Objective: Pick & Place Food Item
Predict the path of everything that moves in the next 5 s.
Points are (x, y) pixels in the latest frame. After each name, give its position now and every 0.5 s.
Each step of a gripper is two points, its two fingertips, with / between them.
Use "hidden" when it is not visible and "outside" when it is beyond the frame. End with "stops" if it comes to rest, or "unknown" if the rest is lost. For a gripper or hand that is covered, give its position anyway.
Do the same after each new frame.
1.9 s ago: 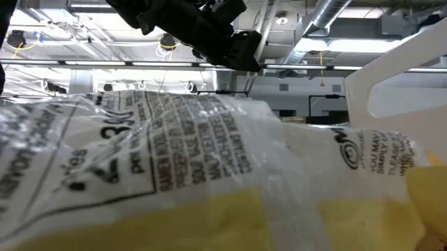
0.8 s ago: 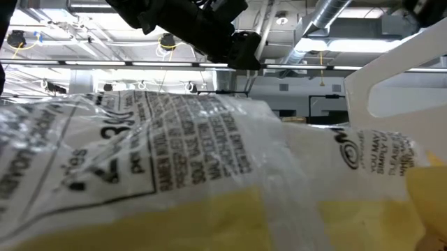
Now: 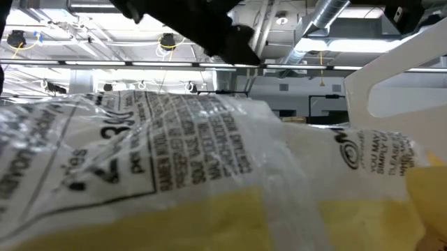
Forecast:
robot's left gripper: (250, 58)/(258, 61) (221, 17)/(220, 7) (180, 34)/(175, 22) (181, 94)/(177, 90) (189, 118)/(187, 116) (195, 111)/(192, 105) (204, 129)/(203, 125) (220, 148)/(222, 148) (223, 147)/(226, 147) (224, 146)/(228, 144) (224, 145)/(229, 144)
robot's right gripper: outside/(353, 1) outside/(354, 3) outside/(352, 5) (348, 2)/(346, 9) stops

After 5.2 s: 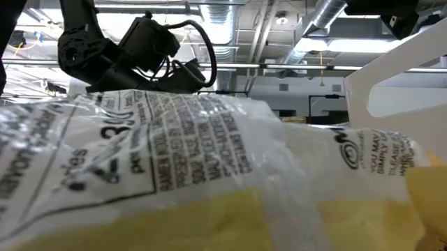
spice jar with black cap: hidden hidden hidden hidden hidden (223, 117) (230, 96) (239, 70) (247, 44) (256, 47) (264, 50)
robot's left gripper: (224, 148)/(228, 147) (234, 162)/(240, 164) (234, 159)/(239, 161) (234, 159)/(238, 160) (235, 158)/(239, 160) (234, 152)/(238, 153) (219, 87)/(220, 80) (225, 59)/(226, 48) (262, 71)/(264, 60) (279, 79)/(281, 68) (280, 77)/(282, 66)
robot's right gripper: (349, 5)/(347, 12) (349, 7)/(348, 14) (349, 7)/(348, 14) (349, 7)/(348, 14) (349, 7)/(348, 14) (349, 7)/(348, 14) (350, 8)/(348, 15) (347, 11)/(346, 18) (330, 35)/(331, 39) (330, 46)/(330, 50) (317, 33)/(315, 41)

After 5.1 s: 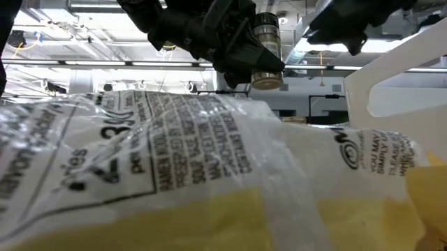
spice jar with black cap: (266, 51) (267, 49) (268, 48) (269, 46) stops
robot's left gripper: (280, 77)/(282, 66) (279, 78)/(281, 67) (280, 77)/(282, 66) (284, 69)/(286, 57) stops
robot's right gripper: (311, 30)/(309, 43) (296, 49)/(293, 65) (283, 29)/(281, 51) (276, 18)/(273, 43) (267, 33)/(265, 56) (265, 19)/(263, 44) (264, 10)/(261, 38) (260, 19)/(258, 44) stops

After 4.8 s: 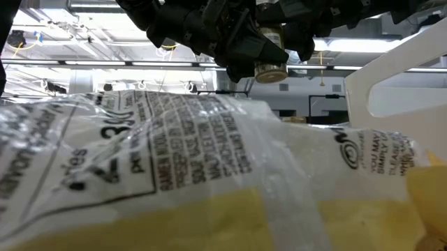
spice jar with black cap: (270, 43) (270, 43) (271, 46) (282, 37) (298, 37) (306, 56) (309, 79) (310, 92) (302, 102) (291, 115) (288, 136)
robot's left gripper: (284, 69)/(285, 58) (284, 70)/(285, 57) (277, 83)/(278, 63) (257, 85)/(255, 65) (243, 69)/(241, 48) (244, 72)/(244, 54) (245, 70)/(245, 52) (248, 66)/(249, 48) stops
robot's right gripper: (259, 23)/(258, 40) (259, 23)/(258, 40) (260, 24)/(259, 41) (269, 15)/(267, 33) (290, 13)/(290, 28) (294, 46)/(301, 52) (297, 70)/(306, 74) (301, 75)/(312, 82) (288, 89)/(301, 93) (280, 105)/(294, 108) (281, 121)/(296, 124)

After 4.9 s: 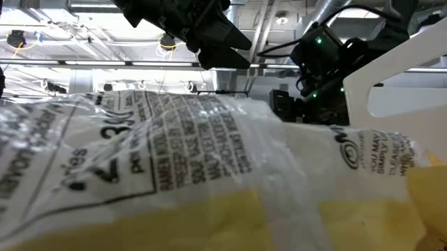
robot's right gripper: (281, 120)/(296, 123) (280, 121)/(297, 123) (280, 121)/(297, 123) (280, 121)/(297, 123) (279, 121)/(297, 123) (277, 122)/(295, 125) (277, 122)/(295, 125) (277, 122)/(295, 124) (270, 120)/(297, 122) (265, 111)/(292, 114) (271, 61)/(295, 66)

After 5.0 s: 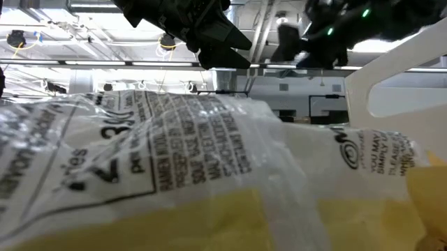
robot's left gripper: (249, 64)/(250, 46) (249, 64)/(250, 46) (239, 78)/(239, 61) (185, 124)/(184, 124) (191, 139)/(196, 140) (199, 131)/(204, 132) (204, 136)/(210, 137) (212, 136)/(217, 139) (212, 135)/(218, 137) (204, 142)/(217, 141) (209, 155)/(223, 156)
robot's right gripper: (271, 61)/(295, 66) (292, 28)/(309, 37) (309, 8)/(311, 26) (310, 5)/(311, 25) (308, 5)/(310, 25) (305, 8)/(308, 27) (305, 7)/(308, 26) (305, 6)/(308, 26) stops

